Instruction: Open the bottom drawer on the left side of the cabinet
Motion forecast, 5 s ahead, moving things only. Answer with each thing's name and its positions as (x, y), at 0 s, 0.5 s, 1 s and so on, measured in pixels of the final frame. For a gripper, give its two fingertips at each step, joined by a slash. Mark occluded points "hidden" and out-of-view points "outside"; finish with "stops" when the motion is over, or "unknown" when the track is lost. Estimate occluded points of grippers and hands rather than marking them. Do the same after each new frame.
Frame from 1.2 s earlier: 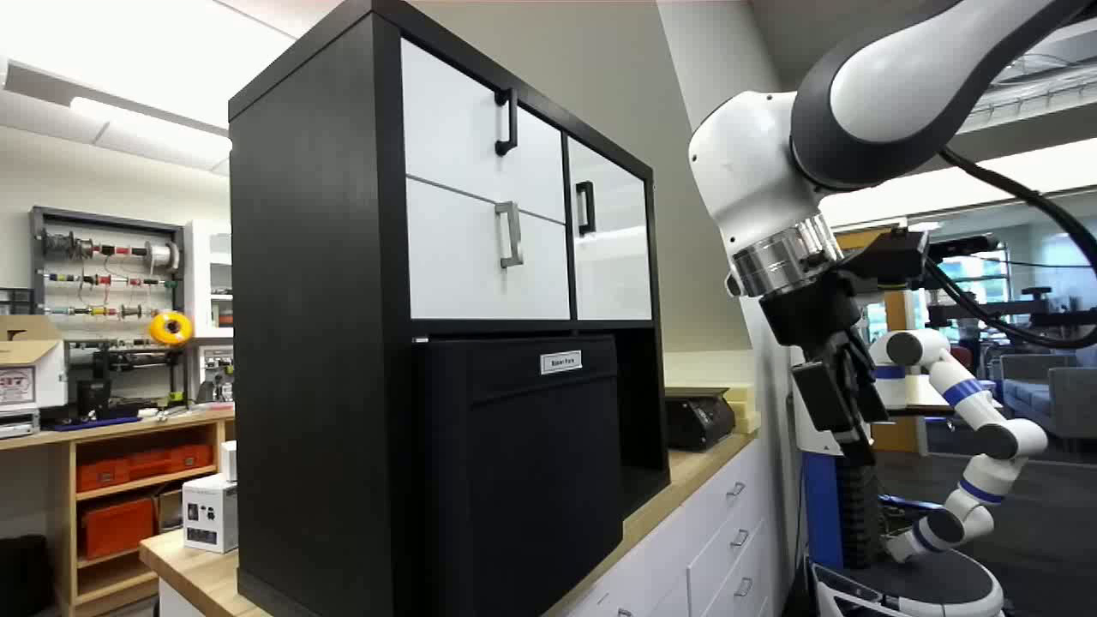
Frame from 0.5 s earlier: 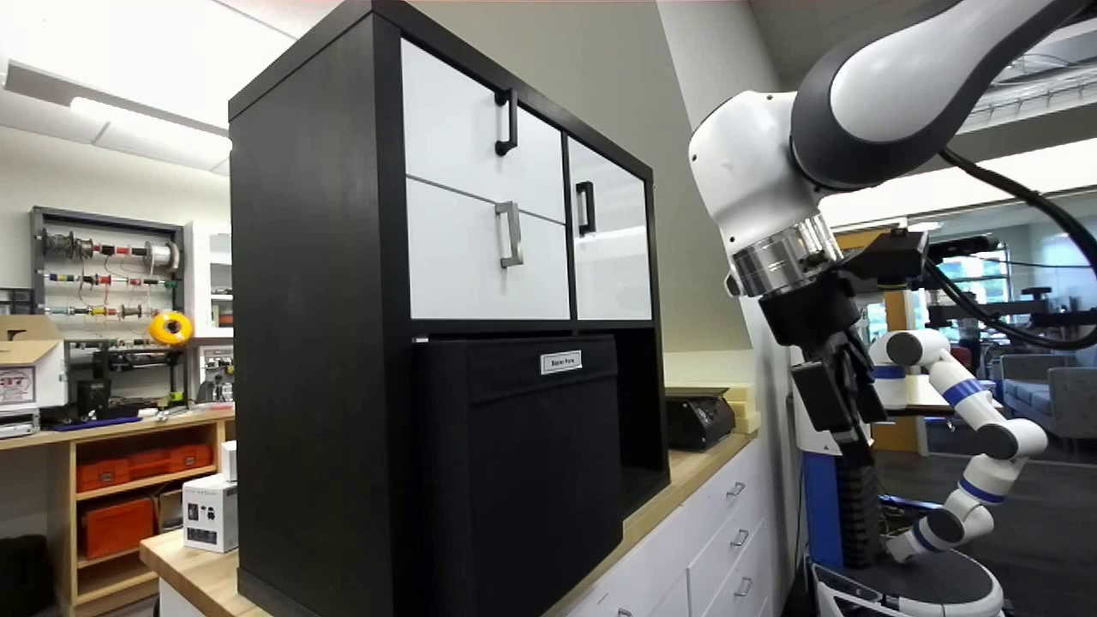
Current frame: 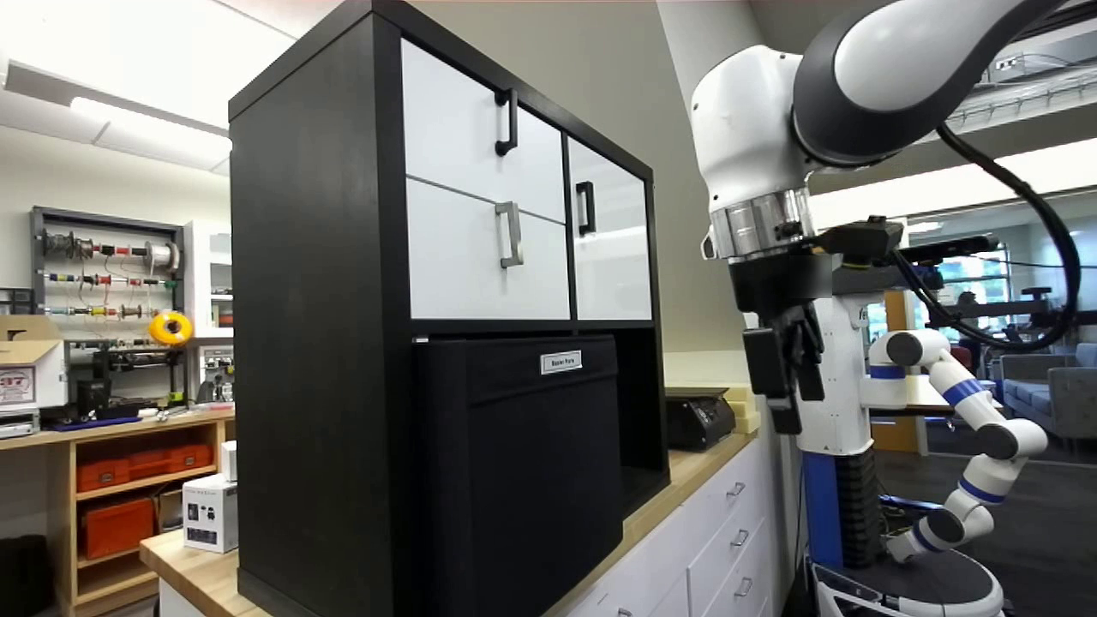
gripper: (811, 401)/(790, 433) (751, 323)/(721, 338) (702, 275)/(668, 280) (652, 258)/(618, 258) (614, 254)/(580, 253) (612, 254)/(578, 253) (585, 249)/(548, 245) (559, 239)/(521, 234) (534, 240)/(504, 237) (518, 240)/(508, 239) (516, 240)/(510, 240)

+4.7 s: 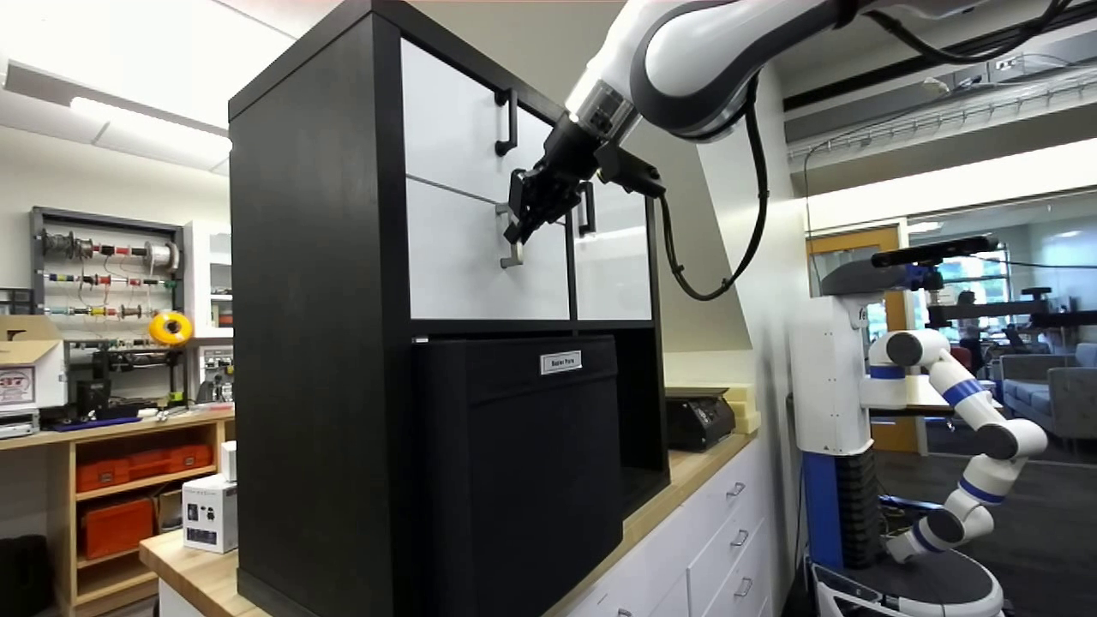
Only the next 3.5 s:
white drawer with silver handle: (488, 255) (491, 255) (499, 250) (520, 246) (542, 240) (567, 232) (582, 228) (585, 227)
gripper: (516, 240)/(510, 239) (518, 240)/(511, 239) (533, 235)/(527, 235) (563, 228)/(557, 227) (606, 219)/(600, 217) (645, 211)/(639, 209) (666, 208)/(659, 205) (701, 268)/(672, 262)

